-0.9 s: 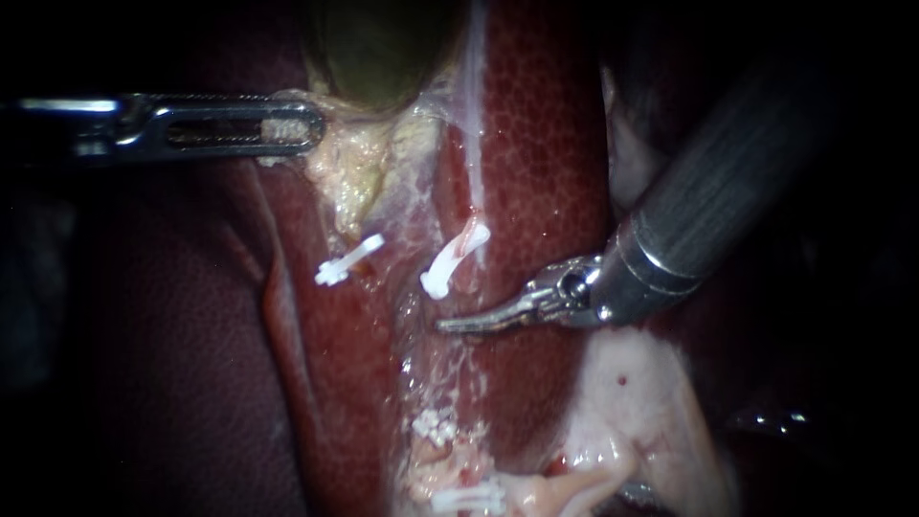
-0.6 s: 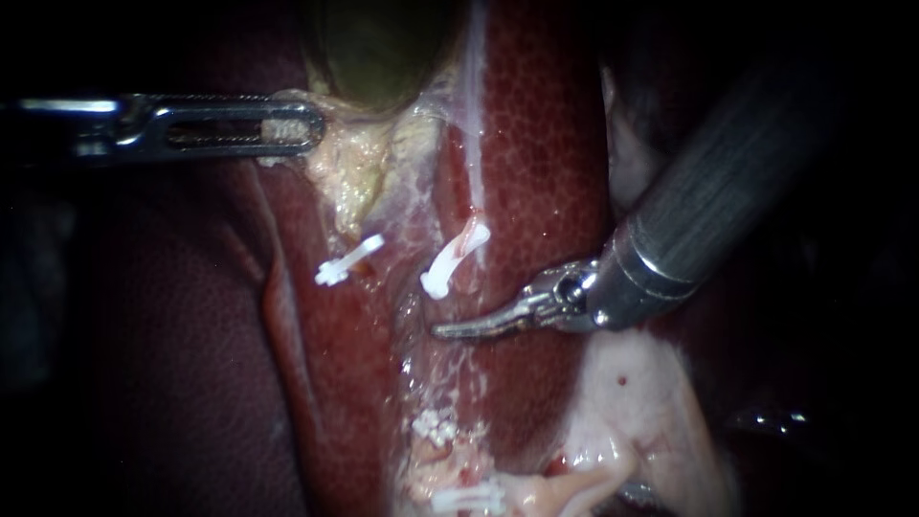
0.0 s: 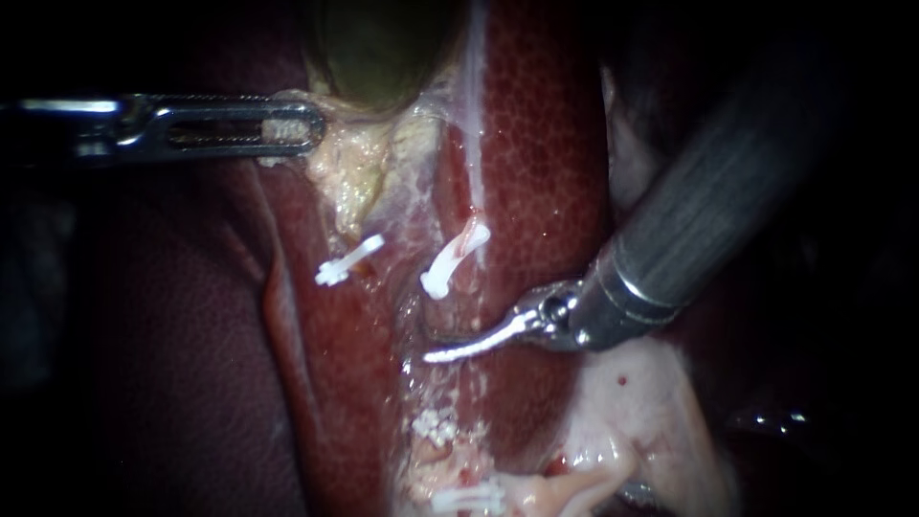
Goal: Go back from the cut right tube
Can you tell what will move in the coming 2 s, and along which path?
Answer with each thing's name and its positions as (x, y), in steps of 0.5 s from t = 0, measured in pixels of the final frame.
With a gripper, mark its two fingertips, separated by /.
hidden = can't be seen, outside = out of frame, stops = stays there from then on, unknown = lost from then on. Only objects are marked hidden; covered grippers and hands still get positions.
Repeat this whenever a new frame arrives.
white surgical clip: (349, 261) (349, 261) (349, 261) (387, 272) (426, 284)
left gripper: (324, 124)/(322, 134) (324, 125)/(322, 135) (324, 126)/(322, 136) (363, 158)/(359, 169) (402, 190)/(397, 202)
right gripper: (425, 350)/(425, 358) (448, 352)/(448, 379) (501, 309)/(521, 369) (518, 292)/(536, 361) (535, 276)/(551, 353)

